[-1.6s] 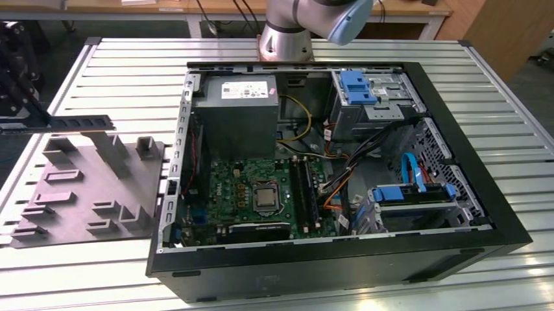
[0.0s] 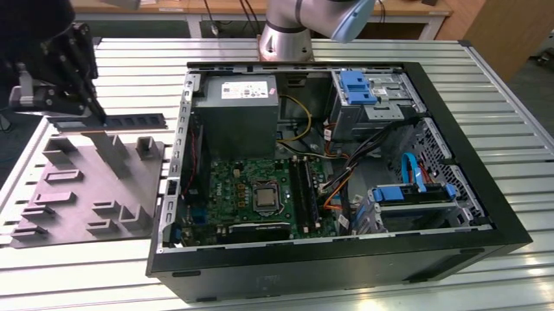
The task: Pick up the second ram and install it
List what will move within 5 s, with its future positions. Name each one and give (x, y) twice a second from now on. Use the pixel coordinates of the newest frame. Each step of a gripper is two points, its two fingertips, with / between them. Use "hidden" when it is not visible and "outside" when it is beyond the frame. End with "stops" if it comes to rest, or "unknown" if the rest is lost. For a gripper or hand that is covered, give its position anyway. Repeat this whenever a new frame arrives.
blue RAM stick: (108, 123) (125, 122) (142, 122) (159, 122) (177, 121) (195, 121) (212, 120) (226, 120) (235, 121) (244, 121) (249, 122)
gripper: (101, 131)/(100, 134) (118, 131)/(117, 133) (136, 130)/(135, 132) (152, 129)/(151, 132) (169, 129)/(168, 131) (187, 128)/(186, 131) (205, 128)/(204, 130) (220, 127)/(220, 130) (230, 127)/(230, 130) (239, 127)/(239, 130) (241, 128)/(241, 130)

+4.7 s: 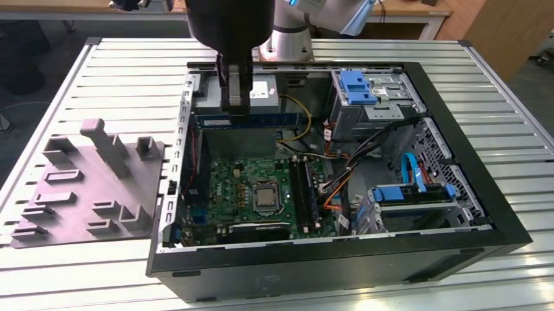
blue RAM stick: (248, 121) (250, 123) (253, 124) (255, 126) (258, 130) (262, 134) (265, 137) (265, 141) (265, 145) (265, 149) (265, 151)
gripper: (240, 128)/(240, 130) (241, 128)/(241, 130) (243, 129)/(243, 132) (248, 132)/(248, 134) (251, 136)/(252, 138) (255, 140)/(255, 142) (259, 143)/(259, 145) (259, 147)/(259, 149) (259, 151)/(259, 153) (259, 154)/(259, 157) (259, 157)/(259, 159)

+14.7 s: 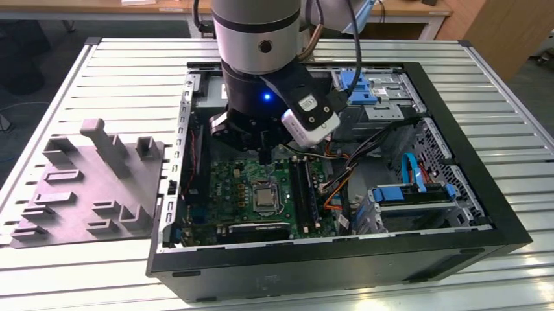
blue RAM stick: (265, 160) (265, 160) (265, 160) (267, 160) (271, 162) (275, 163) (280, 164) (285, 165) (289, 167) (295, 168) (298, 169)
gripper: (268, 165)/(265, 166) (268, 166)/(266, 166) (268, 166)/(266, 167) (269, 167)/(266, 167) (274, 167)/(271, 168) (277, 168)/(275, 168) (282, 169)/(279, 170) (286, 170)/(284, 171) (291, 172)/(289, 172) (296, 173)/(293, 173) (299, 173)/(297, 173)

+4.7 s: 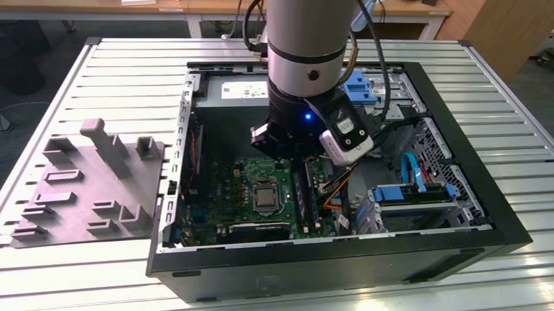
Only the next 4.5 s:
blue RAM stick: (297, 168) (299, 170) (301, 171) (303, 173) (304, 174) (304, 176) (304, 178) stops

